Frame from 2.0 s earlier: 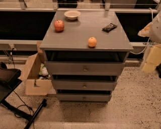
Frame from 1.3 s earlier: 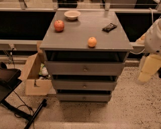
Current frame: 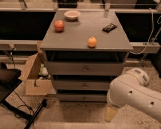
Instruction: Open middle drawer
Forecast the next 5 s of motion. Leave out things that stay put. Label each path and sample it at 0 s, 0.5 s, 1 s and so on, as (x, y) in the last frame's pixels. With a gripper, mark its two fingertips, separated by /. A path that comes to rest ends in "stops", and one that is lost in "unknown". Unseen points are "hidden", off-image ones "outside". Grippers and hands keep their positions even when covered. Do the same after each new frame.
robot gripper: (107, 121)/(108, 115) (106, 120)/(107, 113) (104, 120)/(105, 113) (96, 119)/(97, 113) (93, 117)/(94, 111) (93, 113)/(94, 108) (95, 109)/(96, 104) (96, 107)/(97, 102) (97, 105)/(98, 101) (98, 103)/(99, 99) (100, 100)/(100, 95)

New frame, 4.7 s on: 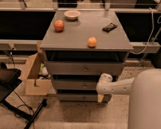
robot gripper: (99, 102)/(100, 98) (101, 98)/(101, 94) (101, 95)/(101, 91) (102, 91)/(102, 89) (102, 90)/(102, 89) (102, 90)/(102, 89) (102, 90)/(102, 89) (102, 91)/(102, 89) (101, 94)/(102, 89) stops

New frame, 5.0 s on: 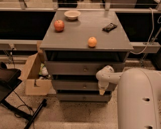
grey wooden drawer: (84, 84) (84, 87) (84, 89) (84, 89) (84, 90) (84, 90) (84, 90) (84, 90) (84, 93) (84, 94) (84, 94)
robot gripper: (101, 95)/(101, 89) (102, 96)/(102, 93) (102, 97)/(102, 94) (102, 99)/(102, 95) (101, 101)/(101, 96) (101, 106)/(101, 97) (101, 108)/(102, 98) (103, 110)/(103, 103) (103, 110)/(103, 105) (103, 110)/(103, 106) (103, 110)/(103, 107)

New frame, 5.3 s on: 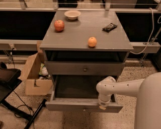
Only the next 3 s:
robot gripper: (103, 110)/(102, 107) (103, 110)/(102, 107) (103, 110)/(102, 107) (101, 117)/(101, 109) (101, 120)/(102, 108) (108, 116)/(108, 104) (117, 111)/(116, 99)

